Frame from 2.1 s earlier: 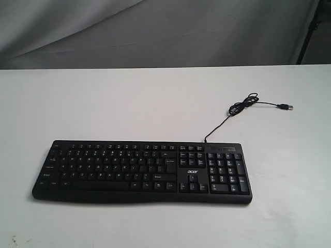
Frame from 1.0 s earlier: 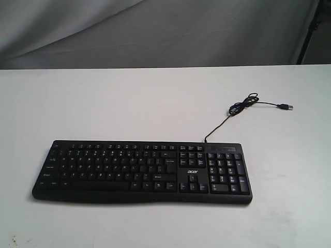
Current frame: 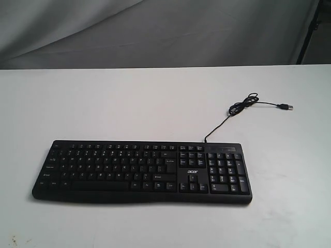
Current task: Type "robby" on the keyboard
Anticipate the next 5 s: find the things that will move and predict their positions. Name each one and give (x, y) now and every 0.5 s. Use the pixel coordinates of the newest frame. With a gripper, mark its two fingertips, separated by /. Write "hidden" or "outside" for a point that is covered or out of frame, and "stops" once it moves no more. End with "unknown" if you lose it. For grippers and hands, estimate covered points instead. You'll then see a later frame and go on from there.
robot's right gripper: outside (172, 38)/(172, 38) (114, 94)/(114, 94) (120, 70)/(120, 70) (83, 123)/(83, 123) (71, 145)/(71, 145) (76, 140)/(76, 140) (81, 152)/(81, 152) (81, 153)/(81, 153) (82, 153)/(82, 153) (82, 151)/(82, 151)

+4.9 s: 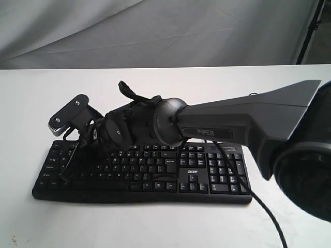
robot's right gripper: (82, 151)/(82, 151) (84, 154)/(84, 154) (85, 156)/(85, 156) (79, 143)/(79, 143) (121, 139)/(121, 139) (146, 137)/(146, 137) (142, 139)/(142, 139) (131, 147)/(131, 147) (126, 153)/(126, 153) (130, 150)/(130, 150) (131, 152)/(131, 152)

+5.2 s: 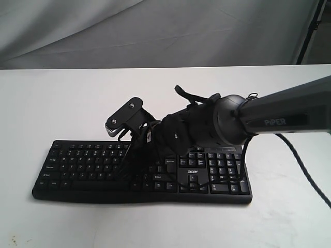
robot's right gripper: (131, 152)/(131, 152) (132, 153)/(132, 153) (114, 153)/(114, 153) (98, 155)/(98, 155) (93, 171)/(93, 171) (93, 170)/(93, 170) (92, 168)/(92, 168) (97, 163)/(97, 163) (99, 166)/(99, 166) (100, 170)/(100, 170) (97, 163)/(97, 163)

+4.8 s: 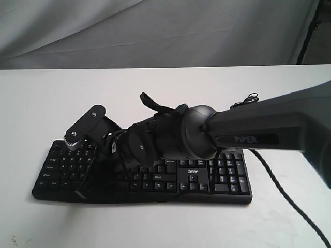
robot's right gripper: (97, 163)/(97, 163) (98, 165)/(98, 165) (99, 168)/(99, 168) (91, 151)/(91, 151) (101, 145)/(101, 145) (105, 155)/(105, 155) (99, 137)/(99, 137) (117, 112)/(117, 112) (209, 80)/(209, 80) (314, 87)/(314, 87) outside

